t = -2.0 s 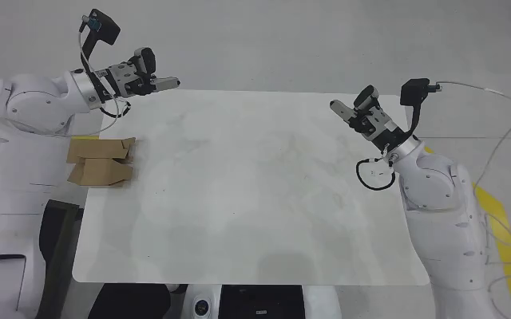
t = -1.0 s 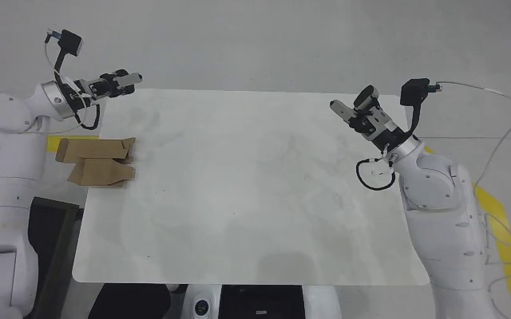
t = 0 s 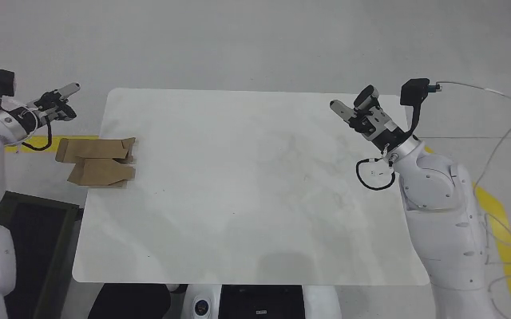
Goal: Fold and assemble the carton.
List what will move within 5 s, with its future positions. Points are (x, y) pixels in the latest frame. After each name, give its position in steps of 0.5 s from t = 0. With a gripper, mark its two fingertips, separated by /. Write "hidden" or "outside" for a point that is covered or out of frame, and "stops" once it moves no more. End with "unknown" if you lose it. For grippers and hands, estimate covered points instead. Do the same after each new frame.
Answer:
brown cardboard carton: (100, 161) (100, 161) (100, 161) (100, 152) (99, 131) (107, 110) (133, 77) (170, 101) (208, 125) (246, 148) (247, 163)
robot's left gripper: (70, 109)/(77, 84) (44, 128)/(56, 97) (50, 153)/(62, 119) (56, 162)/(70, 132) (67, 137)/(67, 137) (61, 84)/(61, 84) (88, 41)/(88, 41) (157, 40)/(157, 40) (208, 66)/(208, 66) (239, 97)/(239, 97) (249, 117)/(249, 117)
robot's right gripper: (331, 105)/(357, 89) (331, 105)/(357, 89) (331, 105)/(357, 89) (331, 105)/(357, 89) (331, 105)/(357, 89) (331, 105)/(357, 89) (331, 105)/(357, 89) (331, 105)/(357, 89) (329, 107)/(355, 92) (296, 134)/(309, 115) (268, 162)/(269, 137)

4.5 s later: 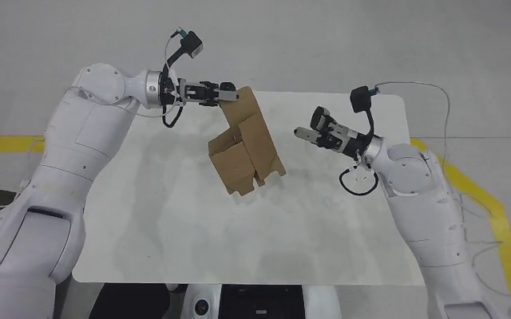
brown cardboard carton: (246, 148) (247, 163) (248, 178) (246, 178) (253, 148) (255, 124) (257, 109) (257, 108) (256, 119) (256, 133) (257, 138)
robot's left gripper: (239, 97)/(239, 97) (249, 117)/(249, 117) (251, 128)/(251, 128) (249, 128)/(249, 129) (226, 93)/(218, 93) (232, 112)/(226, 116) (231, 121)/(223, 118) (233, 121)/(232, 121) (225, 117)/(225, 117) (230, 143)/(230, 143) (230, 143)/(230, 143)
robot's right gripper: (296, 134)/(309, 115) (268, 162)/(269, 137) (253, 166)/(250, 149) (246, 161)/(246, 161) (261, 127)/(261, 127) (265, 97)/(265, 97) (270, 90)/(270, 90) (270, 89)/(270, 89) (292, 98)/(286, 95) (305, 128)/(291, 128) (305, 127)/(292, 127)

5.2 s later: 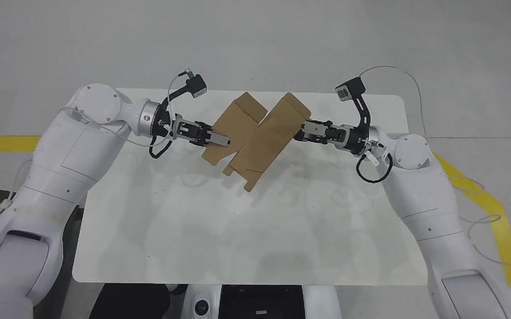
brown cardboard carton: (257, 138) (257, 148) (257, 158) (257, 168) (255, 167) (253, 166) (257, 154) (263, 140) (268, 131) (267, 130) (264, 130)
robot's left gripper: (230, 143)/(230, 143) (226, 150)/(226, 150) (234, 168)/(234, 168) (234, 168)/(234, 168) (233, 167)/(233, 167) (231, 166)/(232, 166) (225, 140)/(221, 127) (234, 132)/(234, 113) (229, 128)/(228, 106) (229, 125)/(222, 96) (229, 120)/(220, 91)
robot's right gripper: (305, 127)/(292, 127) (310, 127)/(301, 128) (304, 134)/(295, 135) (297, 149)/(286, 151) (289, 155)/(283, 156) (282, 158)/(282, 158) (291, 143)/(291, 143) (287, 133)/(287, 133) (294, 130)/(294, 130) (295, 126)/(295, 126) (289, 130)/(289, 130)

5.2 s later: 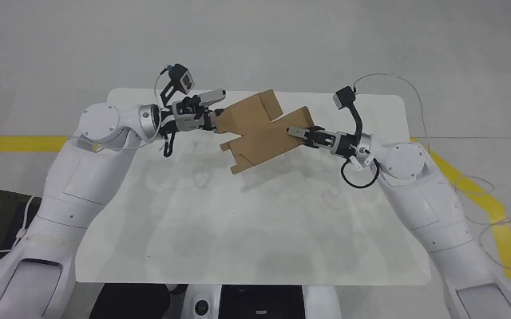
brown cardboard carton: (261, 131) (260, 130) (261, 131) (262, 131) (262, 128) (255, 132) (252, 143) (254, 152) (255, 157) (255, 156) (257, 153)
robot's left gripper: (230, 121)/(223, 92) (230, 119)/(229, 97) (232, 126)/(235, 114) (235, 127)/(237, 121) (236, 125)/(236, 125) (235, 119)/(235, 119) (239, 136)/(239, 136) (241, 146)/(241, 146) stops
robot's right gripper: (287, 129)/(287, 130) (286, 129)/(286, 129) (287, 129)/(288, 129) (287, 130)/(287, 130) (286, 131)/(287, 131) (313, 120)/(317, 121) (295, 138)/(289, 136) (280, 140)/(276, 140) (271, 139)/(269, 140) (264, 142)/(263, 143) (265, 137)/(263, 139)

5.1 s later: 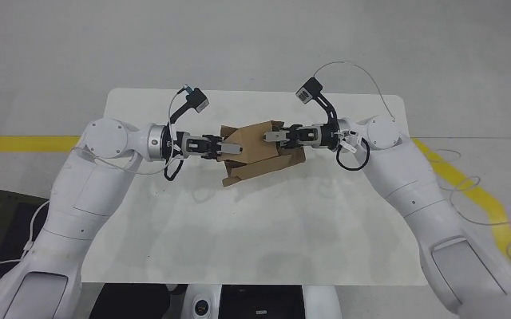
robot's left gripper: (243, 150)/(243, 150) (243, 151)/(243, 151) (243, 150)/(243, 150) (235, 149)/(235, 143) (236, 148)/(227, 137) (241, 148)/(233, 138) (240, 145)/(238, 139) (234, 140)/(230, 131) (231, 137)/(229, 126) (235, 141)/(232, 132) (230, 134)/(229, 124)
robot's right gripper: (265, 137)/(262, 139) (259, 141)/(258, 142) (259, 142)/(259, 142) (261, 138)/(261, 138) (258, 136)/(258, 136) (247, 140)/(247, 140) (244, 142)/(244, 142) (258, 134)/(258, 134) (247, 159)/(247, 159) (238, 165)/(238, 165) (252, 141)/(252, 141)

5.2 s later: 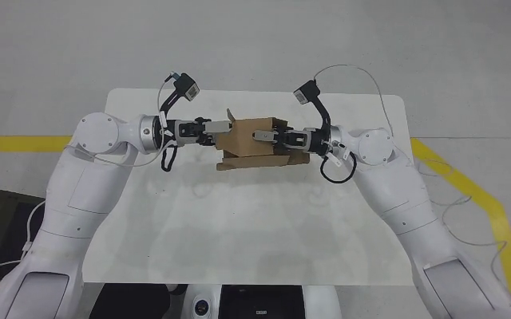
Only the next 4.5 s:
brown cardboard carton: (256, 144) (256, 130) (255, 116) (250, 114) (245, 112) (246, 115) (251, 116) (260, 126) (270, 137) (271, 135)
robot's left gripper: (231, 135)/(230, 125) (234, 140)/(232, 131) (238, 146)/(236, 139) (241, 150)/(238, 144) (240, 147)/(237, 140) (238, 145)/(235, 137) (238, 145)/(235, 137) (213, 119)/(209, 105) (211, 121)/(222, 115) (218, 131)/(231, 131)
robot's right gripper: (253, 135)/(253, 135) (258, 114)/(257, 114) (253, 108)/(253, 107) (249, 104)/(249, 104) (239, 114)/(239, 114) (239, 117)/(239, 117) (241, 116)/(241, 116) (263, 120)/(263, 120) (267, 140)/(267, 140) (267, 136)/(267, 136)

